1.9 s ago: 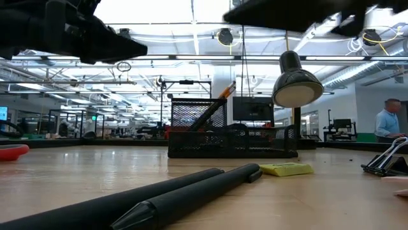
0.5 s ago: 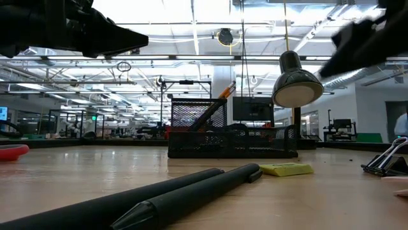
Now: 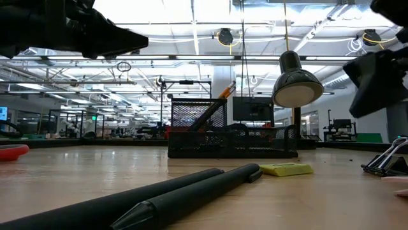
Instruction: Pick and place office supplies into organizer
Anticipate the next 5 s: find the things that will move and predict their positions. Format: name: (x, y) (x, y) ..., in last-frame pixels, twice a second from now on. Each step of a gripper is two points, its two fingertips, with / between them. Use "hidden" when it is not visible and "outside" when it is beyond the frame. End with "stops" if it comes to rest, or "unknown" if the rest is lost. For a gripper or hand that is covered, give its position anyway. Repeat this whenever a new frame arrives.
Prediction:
black binder clip: (389, 160) (389, 160) (389, 160) (389, 160) (388, 160) (386, 160) (298, 113) (207, 91) (197, 123) (194, 132) (189, 142)
robot's right gripper: (403, 124)/(351, 127) outside/(367, 113) outside/(379, 128) outside/(363, 142) (407, 178)/(365, 161) (395, 182)/(380, 176) (291, 80)/(290, 80) (206, 94)/(206, 94) (196, 121)/(196, 121) (203, 131)/(203, 131) (199, 123)/(201, 120)

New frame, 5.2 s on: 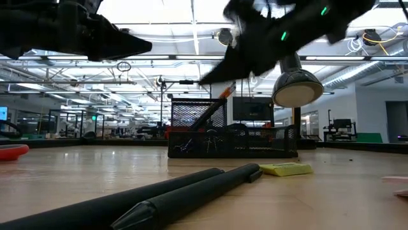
yellow eraser: (286, 169) (286, 169) (286, 169) (286, 169) (284, 169) (280, 167) (270, 157) (235, 128) (228, 159) stops
black pen with clip: (190, 196) (190, 196) (190, 196) (190, 196) (192, 196) (196, 197) (195, 199) (184, 203) stops
robot's left gripper: (153, 45)/(152, 44) (153, 46)/(151, 44) (155, 49)/(154, 48) (155, 50)/(154, 48) (155, 50)/(154, 48) (155, 50)/(154, 49) (155, 51)/(154, 50) (155, 51)/(154, 50) (155, 54)/(154, 53) stops
robot's right gripper: (198, 93)/(200, 92) (244, 52)/(243, 53) (286, 89)/(278, 91) (291, 153)/(263, 149) (286, 211)/(264, 200) (280, 219)/(277, 217) (265, 183)/(264, 183) (219, 92)/(218, 92) (220, 108)/(220, 109) (218, 165)/(222, 163) (232, 196)/(232, 188)

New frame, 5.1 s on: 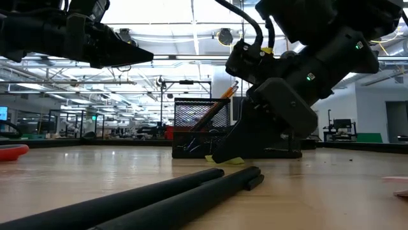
yellow eraser: (224, 159) (233, 161) (241, 162) (245, 162) (242, 159) (231, 132) (214, 100) (208, 118) (206, 129) (207, 133) (211, 139)
robot's right gripper: (234, 199)/(234, 190) (233, 135)/(234, 132) (244, 161)/(249, 160) (248, 172)/(253, 171) (243, 183)/(246, 180) (243, 177)/(243, 177) (213, 105)/(213, 104) (210, 135)/(210, 135) (208, 139)/(209, 135) (209, 126)/(211, 122) (245, 73)/(245, 72)

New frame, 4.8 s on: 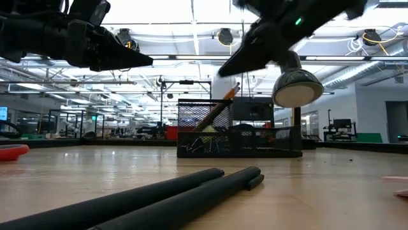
black binder clip: (193, 146) (191, 146) (188, 146) (184, 146) stops
yellow eraser: (209, 135) (211, 141) (208, 142) (205, 144) stops
robot's left gripper: (154, 60)/(153, 60) (154, 61)/(153, 61) (154, 61)/(153, 61) (154, 64)/(153, 64) (154, 64)/(153, 64) (153, 66)/(153, 65) (157, 65)/(158, 64) (115, 35)/(117, 30) (31, 111)/(33, 106) (69, 90)/(67, 80) outside/(0, 91)
robot's right gripper: (219, 83)/(220, 81) (262, 80)/(262, 80) (260, 123)/(260, 123) (259, 139)/(259, 139) (256, 133)/(256, 133) (257, 67)/(257, 67) (292, 61)/(292, 61) (315, 60)/(315, 60) (317, 53)/(317, 53) stops

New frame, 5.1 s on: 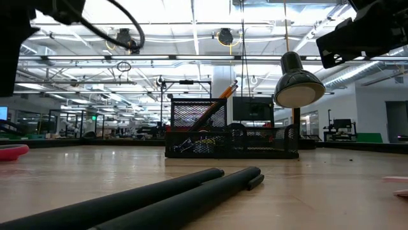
red-handled scissors: (9, 153) (9, 153) (10, 153) (11, 151) (15, 153) (26, 156) (29, 157) (29, 157) (29, 157) (29, 157) (33, 157)
robot's left gripper: (1, 96)/(4, 98) outside outside outside/(3, 176) (27, 162)/(23, 172) (65, 134)/(65, 141) (46, 133)/(43, 144) (53, 123)/(56, 128) (68, 128)/(73, 130) (53, 153)/(55, 159) (60, 183)/(60, 187)
robot's right gripper: (316, 51)/(316, 51) (317, 51)/(317, 51) (317, 52)/(317, 52) (317, 53)/(317, 53) (317, 53)/(317, 53) (316, 52)/(316, 52) (312, 49)/(312, 49) (310, 46)/(310, 46) stops

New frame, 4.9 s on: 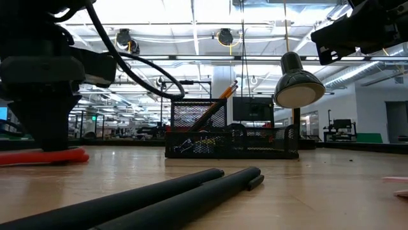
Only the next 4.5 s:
red-handled scissors: (30, 157) (43, 157) (124, 68) (199, 3) (213, 45) (216, 65) (214, 72) (213, 76) (218, 88) (220, 101)
robot's left gripper: (56, 183)/(57, 189) (96, 170)/(97, 172) (175, 52)/(176, 51) outside (237, 32)/(238, 31) (236, 31)/(237, 30) (230, 53)/(231, 53) (233, 52)/(234, 51) (235, 64)/(236, 63) (238, 78)/(239, 78)

